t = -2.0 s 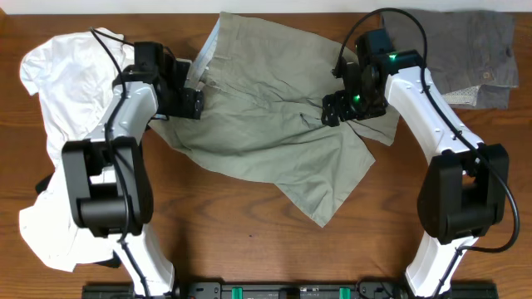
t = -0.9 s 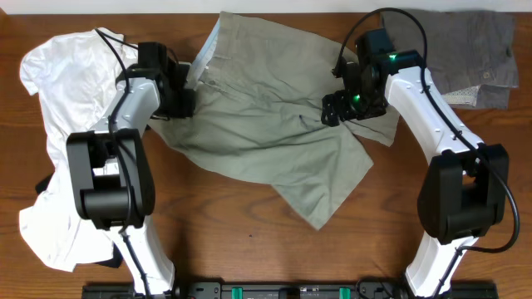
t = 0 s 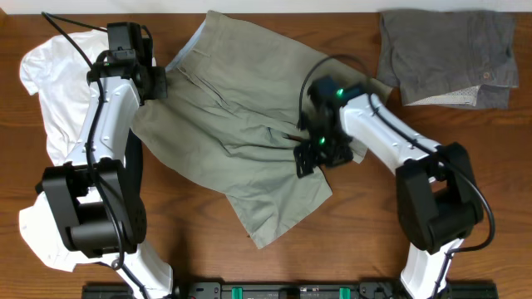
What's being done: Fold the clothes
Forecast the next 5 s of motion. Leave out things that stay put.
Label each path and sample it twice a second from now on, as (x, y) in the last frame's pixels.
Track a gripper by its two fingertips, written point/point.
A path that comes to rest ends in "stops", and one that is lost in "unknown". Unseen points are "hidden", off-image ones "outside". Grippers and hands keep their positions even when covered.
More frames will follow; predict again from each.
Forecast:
khaki green shorts: (251, 119) (251, 118) (251, 117) (251, 116) (251, 116) (251, 116) (251, 116) (257, 116) (270, 119) (286, 124) (288, 125)
robot's left gripper: (148, 86)/(149, 85) (143, 86)/(144, 86) (139, 100)/(140, 99) (126, 114)/(141, 109) (92, 98)/(136, 84) (86, 93)/(131, 78) (86, 94)/(131, 79) (88, 101)/(133, 87) (94, 125)/(139, 111) (117, 147)/(157, 133) (143, 170)/(181, 154)
robot's right gripper: (300, 176)/(325, 169) (325, 182)/(325, 182) (344, 154)/(344, 154) (347, 131)/(378, 129) (301, 164)/(330, 154) (273, 215)/(296, 194) (297, 215)/(301, 212) (327, 201)/(327, 201) (368, 191)/(368, 191) (376, 164)/(395, 167) (374, 165)/(396, 169)

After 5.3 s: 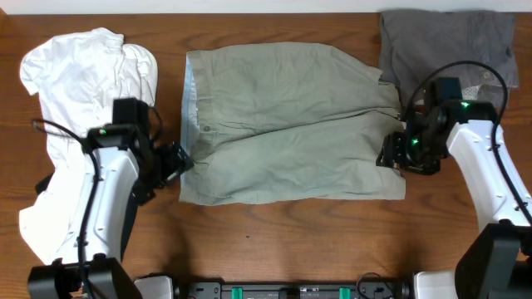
khaki green shorts: (288, 125) (288, 125) (288, 125) (288, 125) (288, 125) (288, 125) (286, 125) (283, 126) (285, 130) (295, 150) (300, 159)
robot's left gripper: (158, 192)/(189, 169) (169, 206)/(188, 181) (182, 196)/(200, 174) (198, 188)/(199, 187) (189, 171)/(189, 171) (187, 171)/(187, 170) (183, 173)/(184, 172) (178, 176)/(178, 176) (156, 169)/(157, 168) (147, 187)/(148, 187) (172, 216)/(179, 210)
robot's right gripper: (378, 163)/(401, 168) (369, 156)/(393, 164) (371, 155)/(394, 164) (372, 159)/(394, 167) (363, 183)/(382, 191) (353, 197)/(373, 207) (359, 195)/(379, 205) (368, 201)/(368, 201) (393, 173)/(393, 173) (424, 173)/(424, 173) (415, 167)/(422, 171)

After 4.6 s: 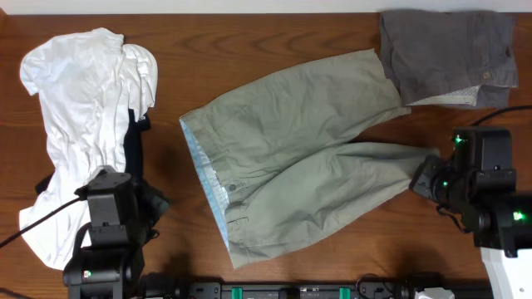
khaki green shorts: (298, 157) (300, 159) (300, 159) (300, 159) (300, 157) (301, 151) (301, 145) (294, 142) (287, 140) stops
robot's left gripper: (152, 191)/(153, 190) (178, 223)/(187, 215) (205, 240)/(226, 230) (222, 248)/(249, 241) (238, 247)/(247, 245) (236, 241)/(237, 241) (210, 191)/(210, 191) (190, 176)/(191, 176) (179, 171)/(180, 170) stops
robot's right gripper: (423, 173)/(424, 173) (412, 165)/(420, 169) (403, 161)/(420, 168) (402, 160)/(421, 168) (402, 159)/(421, 167) (400, 160)/(421, 168) (381, 190)/(405, 201) (350, 217)/(376, 227) (349, 219)/(375, 230) (350, 232)/(377, 243) (346, 244)/(375, 257)

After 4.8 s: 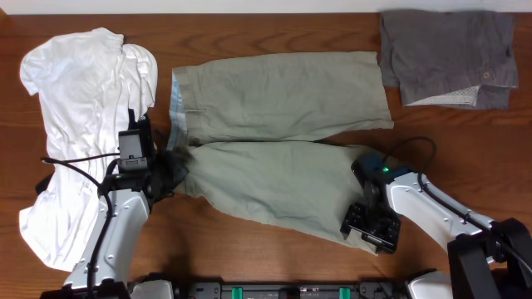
khaki green shorts: (287, 142) (287, 142) (287, 142) (287, 142) (269, 125) (263, 124) (264, 129) (265, 131) (266, 126) stops
robot's left gripper: (177, 171)/(178, 170) (177, 171)/(178, 170) (177, 171)/(178, 171) (177, 172)/(178, 171) (169, 161)/(170, 160) (166, 178)/(167, 178) (168, 199)/(169, 198) (162, 153)/(162, 152) (165, 115)/(166, 114) (153, 109)/(177, 93) (156, 121)/(177, 111)
robot's right gripper: (347, 239)/(375, 252) (349, 243)/(375, 255) (353, 242)/(375, 252) (358, 246)/(358, 246) (360, 185)/(360, 185) (391, 141)/(391, 141) (404, 145)/(404, 145) (383, 114)/(383, 114) (364, 86)/(364, 86) (338, 77)/(359, 81) (336, 82)/(357, 84)

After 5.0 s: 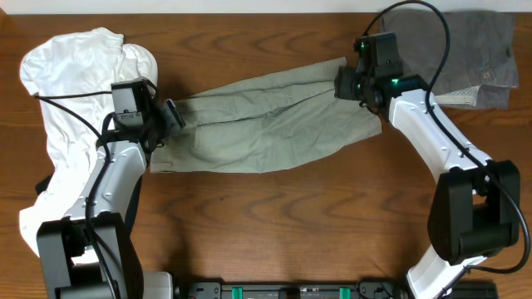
khaki green shorts: (268, 122) (268, 122) (268, 122) (268, 122) (268, 122) (268, 122) (268, 122) (271, 122) (285, 121) (287, 124) (276, 125)
robot's left gripper: (156, 121)/(177, 111) (167, 128)/(175, 125) (159, 99)/(161, 98) (156, 102)/(160, 100) (158, 138)/(170, 133) (159, 148)/(171, 142) (162, 153)/(174, 148) (162, 154)/(174, 149) (165, 154)/(177, 148) (172, 153)/(184, 148) (173, 154)/(185, 148)
robot's right gripper: (336, 82)/(357, 84) (336, 84)/(357, 86) (336, 84)/(357, 86) (336, 84)/(357, 86) (362, 104)/(389, 112) (361, 119)/(384, 129) (358, 123)/(377, 132) (361, 119)/(361, 119) (405, 96)/(405, 96) (385, 94)/(385, 94) (298, 87)/(298, 87)

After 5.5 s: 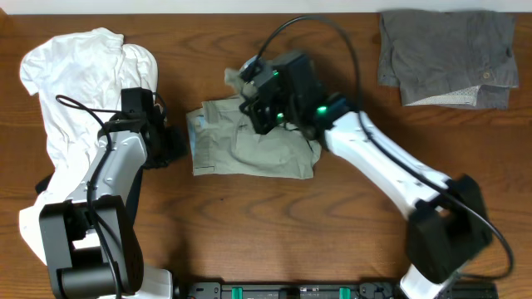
khaki green shorts: (256, 126) (245, 130) (238, 132) (238, 132) (238, 132) (238, 132) (237, 133) stops
robot's left gripper: (173, 154)/(185, 148) (173, 154)/(185, 148) (172, 154)/(184, 148) (165, 146)/(177, 140) (166, 126)/(180, 122) (191, 128)/(205, 127) (196, 142)/(204, 141) (183, 142)/(200, 140) (153, 114)/(181, 110) stops
robot's right gripper: (240, 110)/(240, 110) (208, 126)/(208, 126) (173, 146)/(199, 123) (220, 109)/(253, 93) (272, 110)/(307, 109) (284, 105)/(313, 107) (284, 105)/(294, 105) (251, 139)/(251, 139) (261, 138)/(270, 138) (263, 155)/(282, 147) (280, 157)/(301, 145)

